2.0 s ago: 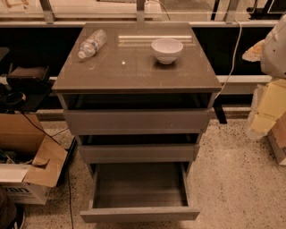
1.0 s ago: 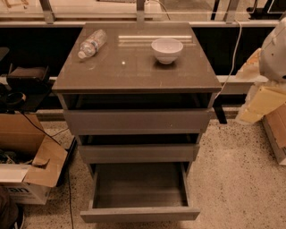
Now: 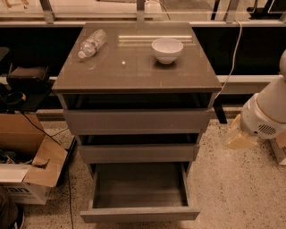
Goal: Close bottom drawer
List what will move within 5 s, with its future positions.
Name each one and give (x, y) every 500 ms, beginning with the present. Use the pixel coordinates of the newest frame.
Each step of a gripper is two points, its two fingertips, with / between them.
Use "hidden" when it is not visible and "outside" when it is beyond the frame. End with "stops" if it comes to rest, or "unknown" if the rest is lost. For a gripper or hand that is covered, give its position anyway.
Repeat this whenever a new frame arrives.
robot gripper with yellow fingers: (227, 136)/(227, 145) (220, 147)/(220, 155) (213, 158)/(213, 166) (207, 166)/(208, 174) (204, 169)/(206, 176) (203, 173)/(204, 179) (202, 173)/(204, 179) (200, 179)/(202, 184) (199, 182)/(201, 187) (200, 184)/(201, 190) (199, 190)/(200, 195)

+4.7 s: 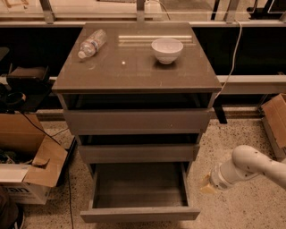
grey wooden drawer: (140, 191) (140, 191) (140, 191) (140, 191) (140, 191) (140, 191) (140, 191) (140, 188) (140, 186) (140, 184) (140, 178)
robot gripper with yellow fingers: (200, 185)/(202, 191) (198, 192)/(200, 197) (197, 198)/(198, 203) (195, 204)/(196, 209) (194, 208)/(196, 212) (192, 210)/(194, 214) (189, 213)/(191, 218) (185, 216)/(187, 221) (183, 214)/(185, 219) (182, 210)/(183, 215) (178, 203)/(180, 208)

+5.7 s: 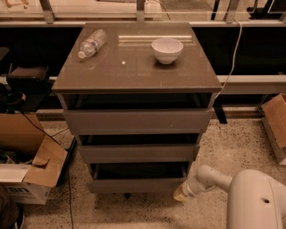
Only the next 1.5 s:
grey wooden drawer: (140, 169) (140, 169) (140, 166) (139, 163)
robot gripper with yellow fingers: (174, 195)/(176, 199) (173, 191)/(175, 195) (173, 189)/(175, 193) (172, 187)/(174, 191)

